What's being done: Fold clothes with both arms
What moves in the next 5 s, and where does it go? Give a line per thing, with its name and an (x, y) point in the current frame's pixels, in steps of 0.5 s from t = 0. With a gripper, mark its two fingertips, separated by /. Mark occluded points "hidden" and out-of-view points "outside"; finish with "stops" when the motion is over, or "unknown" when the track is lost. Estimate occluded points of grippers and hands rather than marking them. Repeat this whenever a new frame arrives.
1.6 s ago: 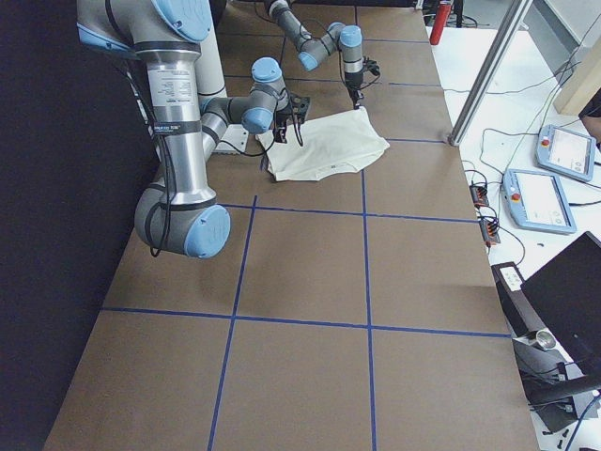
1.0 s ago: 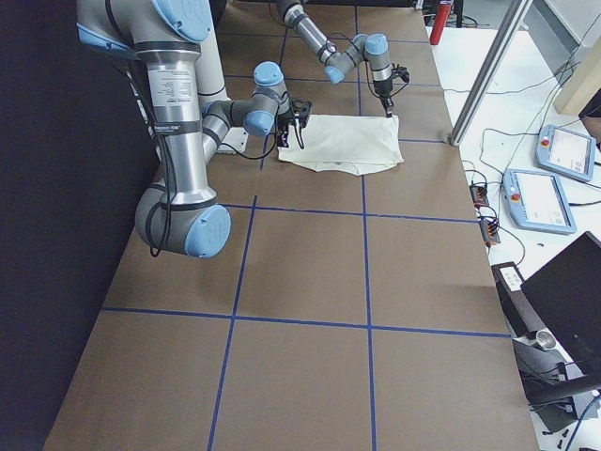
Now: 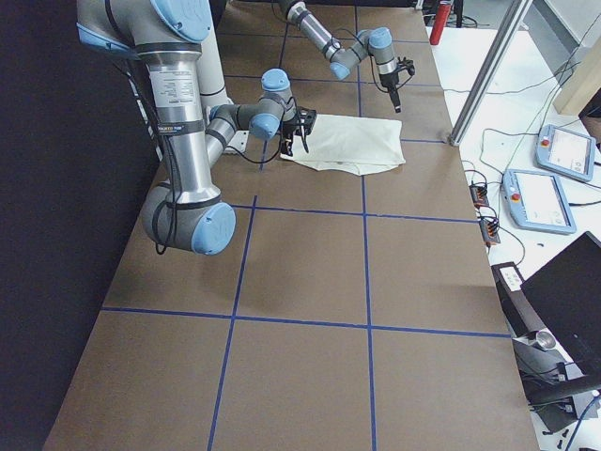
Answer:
robot's left gripper: (394, 103)/(398, 113) (379, 89)/(381, 99) (374, 85)/(375, 94) (373, 86)/(373, 95) (372, 87)/(373, 96) stops
robot's right gripper: (298, 136)/(291, 155) (302, 142)/(296, 158) (293, 149)/(290, 163) (288, 153)/(285, 167) (287, 157)/(285, 170) (288, 167)/(286, 180) (296, 162)/(295, 177) (322, 148)/(321, 162) (332, 148)/(332, 161) (333, 157)/(333, 169) (337, 162)/(337, 174)

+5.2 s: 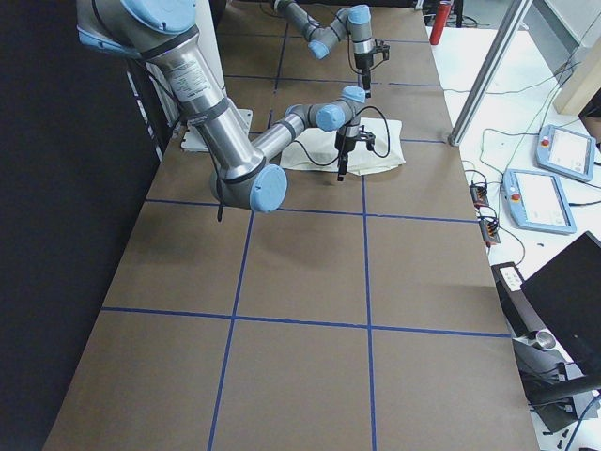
robot's left gripper: (369, 89)/(369, 98) (369, 89)/(368, 98) (353, 87)/(354, 94) (312, 96)/(317, 103) (293, 106)/(299, 113) (291, 109)/(297, 116) (290, 111)/(296, 119) (291, 114)/(295, 119) (293, 115)/(293, 116) (292, 113)/(292, 113) (291, 111)/(291, 112)
robot's right gripper: (339, 168)/(340, 181) (353, 166)/(354, 179) (349, 141)/(350, 158) (330, 129)/(328, 148) (324, 125)/(322, 144) (323, 126)/(321, 145) (323, 126)/(320, 145) (323, 126)/(320, 145) (323, 126)/(320, 144) (318, 126)/(311, 143) (303, 127)/(290, 142)

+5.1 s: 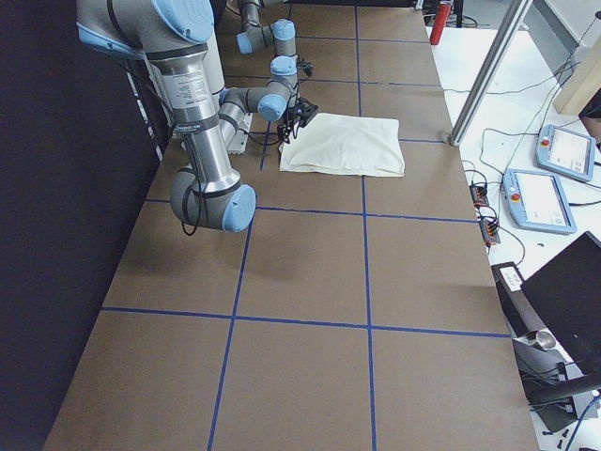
cream white shirt: (342, 145) (341, 144) (341, 144) (341, 144) (341, 144) (342, 144) (337, 143) (328, 141) (320, 139) (334, 140) (348, 141)
robot's left gripper: (291, 111)/(291, 112) (290, 112)/(290, 112) (290, 112)/(290, 112) (290, 112)/(290, 112) (290, 112)/(290, 112) (289, 112)/(289, 113) (286, 111)/(286, 111) (264, 106)/(264, 106) (272, 100)/(272, 101) (318, 92)/(318, 92) (352, 101)/(352, 101)
robot's right gripper: (301, 128)/(288, 143) (294, 143)/(279, 154) (292, 152)/(277, 163) (290, 155)/(275, 166) (290, 156)/(280, 164) (290, 158)/(289, 159) (290, 150)/(289, 151) (271, 143)/(270, 144) (279, 136)/(279, 137) (322, 133)/(321, 134) (363, 142)/(362, 143)

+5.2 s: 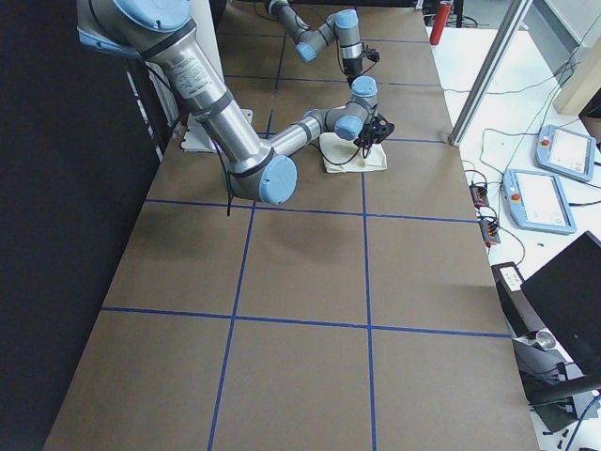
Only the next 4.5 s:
robot's left gripper: (358, 103)/(359, 103) (373, 101)/(377, 105) (378, 83)/(381, 89) (378, 66)/(381, 70) (385, 22)/(383, 29) outside outside outside outside outside
robot's right gripper: (369, 147)/(368, 148) (384, 144)/(376, 152) (387, 133)/(375, 150) (392, 141)/(386, 158) (403, 199)/(406, 222) (362, 278)/(368, 311) (341, 290)/(344, 325) stops

